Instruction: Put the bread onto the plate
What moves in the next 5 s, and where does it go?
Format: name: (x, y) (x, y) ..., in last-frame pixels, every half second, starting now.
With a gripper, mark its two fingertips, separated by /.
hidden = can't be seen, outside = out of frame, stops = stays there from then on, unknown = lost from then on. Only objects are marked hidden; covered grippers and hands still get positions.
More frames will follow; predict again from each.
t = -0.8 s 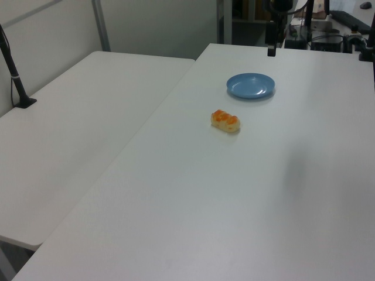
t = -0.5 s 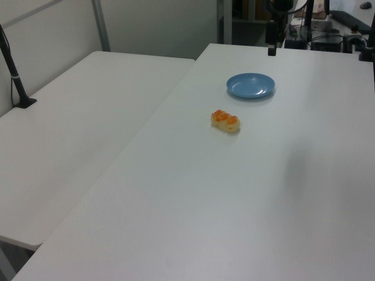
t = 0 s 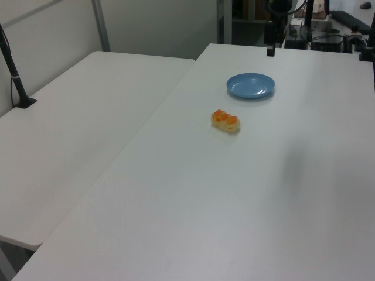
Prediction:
golden bread roll: (226, 121) (226, 121) (226, 121) (226, 121) (225, 122) (225, 122) (226, 122) (226, 121) (232, 104) (249, 79) (250, 81)
gripper: (278, 44)/(270, 56) (255, 61)/(245, 72) (243, 91)/(231, 102) (241, 106)/(226, 117) (238, 113)/(222, 122) (236, 113)/(219, 122) (236, 115)/(219, 123) (232, 122)/(220, 128) (233, 107)/(229, 111) (250, 82)/(248, 86) (249, 82)/(247, 87)

